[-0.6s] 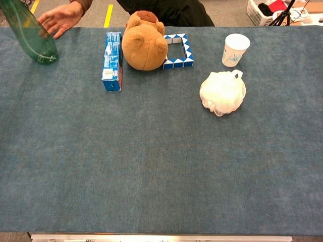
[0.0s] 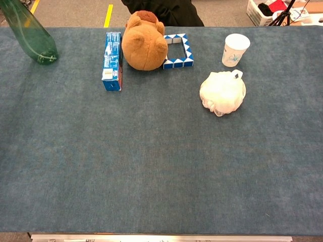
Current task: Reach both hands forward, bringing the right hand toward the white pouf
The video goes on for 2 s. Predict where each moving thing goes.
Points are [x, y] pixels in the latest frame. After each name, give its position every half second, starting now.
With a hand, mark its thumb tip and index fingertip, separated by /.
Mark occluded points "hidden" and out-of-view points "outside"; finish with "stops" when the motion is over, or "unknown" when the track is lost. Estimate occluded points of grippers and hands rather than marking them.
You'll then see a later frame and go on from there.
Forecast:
left robot hand: outside outside outside [11, 73]/[6, 70] [18, 77]/[12, 73]
right robot hand: outside outside outside [239, 87]/[238, 83] [221, 96]/[220, 92]

